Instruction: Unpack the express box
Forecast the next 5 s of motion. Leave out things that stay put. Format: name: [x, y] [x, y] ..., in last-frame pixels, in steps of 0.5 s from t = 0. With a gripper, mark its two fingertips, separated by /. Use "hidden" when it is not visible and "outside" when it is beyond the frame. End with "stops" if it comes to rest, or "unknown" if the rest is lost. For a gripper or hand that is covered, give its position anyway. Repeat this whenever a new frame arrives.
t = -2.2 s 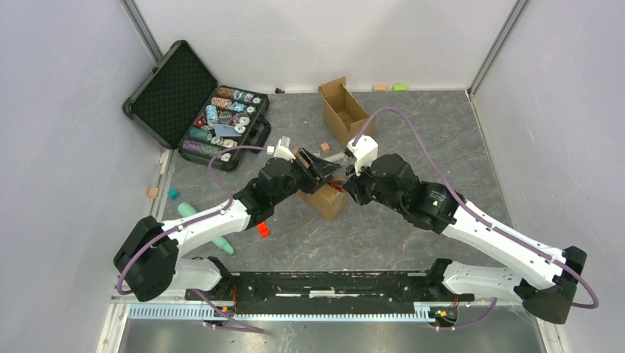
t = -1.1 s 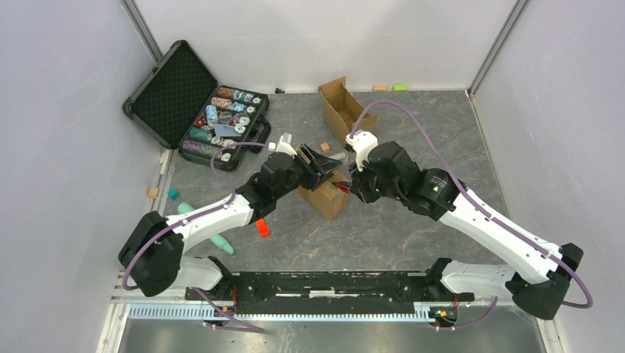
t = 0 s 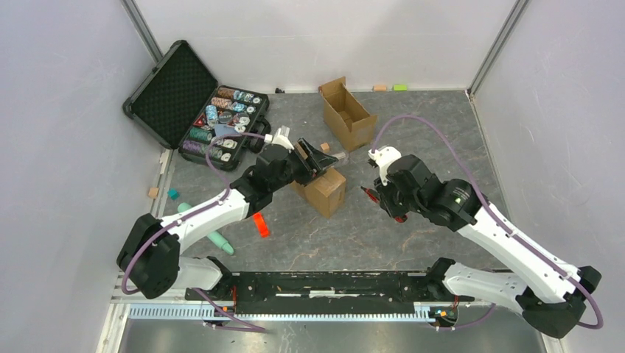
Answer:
red utility knife: [383, 204] [364, 213] [365, 231] [365, 233] [360, 229] [352, 218] [348, 212] [351, 205] [361, 196] [370, 203] [373, 194]
robot's left gripper: [325, 169]/[336, 159] [329, 167]/[339, 178] [346, 215]/[343, 231] [348, 225]/[346, 236] [342, 226]/[341, 229] [336, 220]/[335, 222] [333, 211]/[332, 213] [334, 208]/[334, 210] [280, 140]/[297, 143] [282, 148]/[293, 148] [293, 159]/[294, 159]
robot's right gripper: [383, 203]/[386, 201] [367, 213]/[370, 209] [362, 227]/[363, 223] [360, 228]/[361, 225] [346, 229]/[356, 207] [340, 217]/[345, 203] [342, 215]/[345, 207] [343, 208]/[344, 206] [365, 199]/[368, 197] [369, 205]/[373, 203] [370, 191]/[374, 189]

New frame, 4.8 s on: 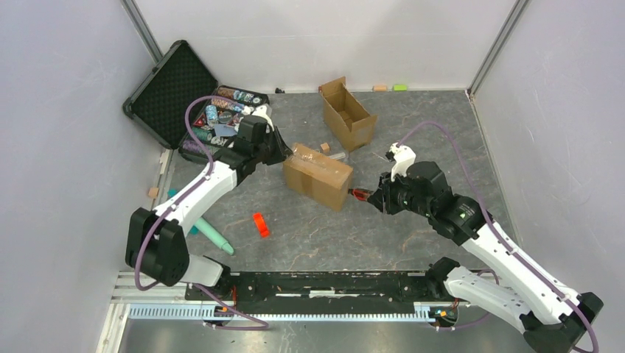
taped cardboard box: [317, 176] [325, 176] [316, 164] [311, 172] [309, 178] [308, 180] [308, 185] [312, 197] [321, 203] [325, 204] [326, 205]
red utility knife: [372, 198] [376, 184] [379, 162] [357, 156] [347, 155] [347, 156] [347, 161] [348, 174] [349, 178] [342, 196] [335, 209]
robot's left gripper: [290, 153]/[292, 153] [293, 164]/[294, 163] [277, 176]/[278, 176] [279, 206]/[279, 206] [300, 213]/[301, 213] [283, 174]/[295, 173] [295, 172]/[312, 173] [300, 193]/[314, 194] [313, 193]/[324, 195] stops
robot's right gripper: [370, 198]/[374, 196] [374, 184]/[379, 182] [379, 162]/[384, 161] [359, 149]/[363, 148] [346, 153]/[350, 152] [343, 156]/[347, 154] [343, 159]/[347, 157] [342, 175]/[346, 172] [355, 171]/[359, 167] [344, 201]/[346, 196] [341, 211]/[343, 207]

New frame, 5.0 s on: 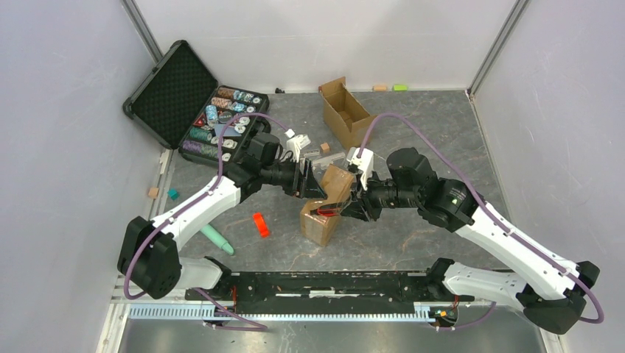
robot's left gripper: [317, 194]/[327, 197] [317, 194]/[326, 197] [317, 194]/[326, 196] [318, 193]/[327, 194] [318, 190]/[326, 192] [320, 185]/[328, 190] [318, 181]/[329, 189] [298, 194]/[314, 198] [303, 205]/[310, 206] [307, 202]/[309, 202] [307, 201]/[310, 201]

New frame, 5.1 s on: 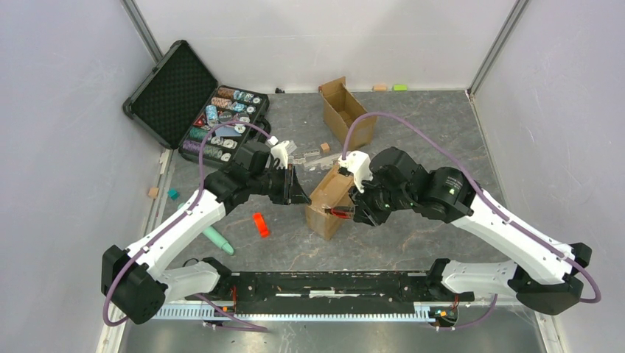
red utility knife: [348, 213] [350, 212] [341, 214] [340, 204] [339, 194] [338, 185] [337, 188] [336, 193] [334, 197] stops
robot's left gripper: [307, 200]/[309, 201] [305, 198]/[311, 199] [314, 185]/[320, 203] [339, 213]/[337, 230] [342, 211]/[341, 213] [338, 192]/[338, 194] [341, 190]/[341, 192] [309, 171]/[317, 176] [302, 192]/[311, 193] stops
robot's right gripper: [355, 217]/[357, 213] [357, 211]/[359, 207] [350, 218]/[352, 214] [347, 221]/[348, 216] [336, 202]/[352, 177] [338, 166]/[352, 149] [330, 165]/[331, 163] [339, 168]/[342, 166] [332, 178]/[334, 175] stops

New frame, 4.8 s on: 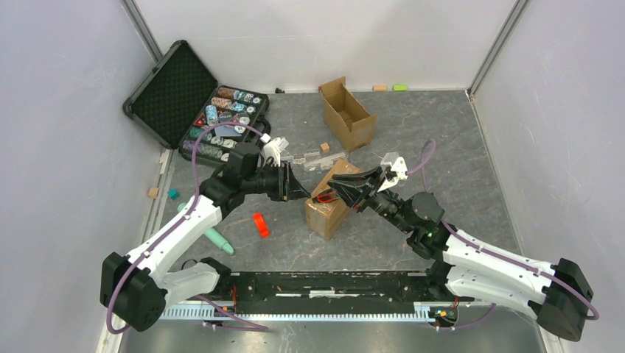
taped cardboard box: [332, 199] [332, 199] [334, 196] [337, 195] [340, 193] [339, 191] [341, 192] [341, 193] [343, 195] [342, 194] [336, 184]
red utility knife: [332, 197] [332, 197] [332, 196] [337, 196] [343, 196] [347, 199] [348, 201] [341, 201] [339, 210] [340, 216] [344, 184]
robot's left gripper: [305, 194]/[310, 195] [308, 194]/[310, 194] [310, 192]/[310, 192] [316, 192]/[316, 192] [318, 191]/[318, 191] [316, 188]/[316, 188] [317, 188]/[317, 188] [320, 191]/[320, 191] [322, 193]/[322, 193] [318, 193]/[318, 193] [294, 194]/[294, 194]
robot's right gripper: [328, 180]/[331, 176] [327, 180]/[330, 177] [326, 180]/[329, 177] [330, 181]/[332, 177] [335, 183]/[338, 179] [340, 186]/[343, 182] [340, 187]/[342, 184] [328, 186]/[330, 183] [326, 200]/[328, 196] [324, 214]/[325, 209] [332, 162]/[336, 158]

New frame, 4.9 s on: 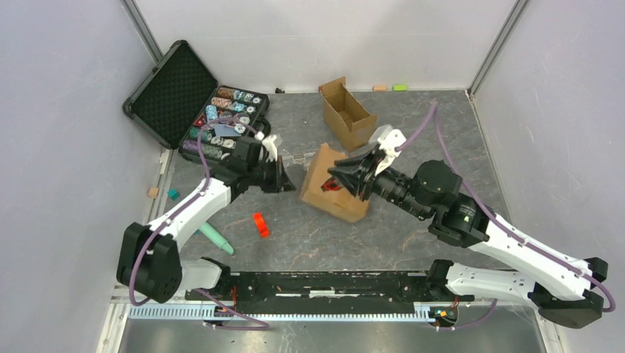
taped cardboard box: [336, 183] [339, 188] [340, 188] [332, 182] [321, 182] [315, 185] [315, 189] [315, 193] [319, 198] stops
red utility knife: [338, 183] [391, 190] [378, 195] [367, 182] [346, 176] [333, 176] [325, 180] [317, 183] [322, 187] [321, 197] [319, 198]
robot's left gripper: [296, 189]/[296, 189] [283, 200]/[293, 198] [305, 188]/[313, 187] [302, 187]/[304, 187] [295, 206]/[298, 205] [280, 189]/[295, 186] [289, 166]/[309, 163] [308, 171]/[325, 174] [318, 178]/[332, 183] stops
robot's right gripper: [330, 165]/[333, 161] [389, 174]/[393, 173] [374, 178]/[378, 177] [362, 165]/[366, 163] [339, 152]/[342, 150] [328, 156]/[332, 154] [318, 159]/[321, 157] [308, 163]/[311, 161] [314, 170]/[317, 167] [310, 183]/[312, 179] [308, 184]/[310, 180]

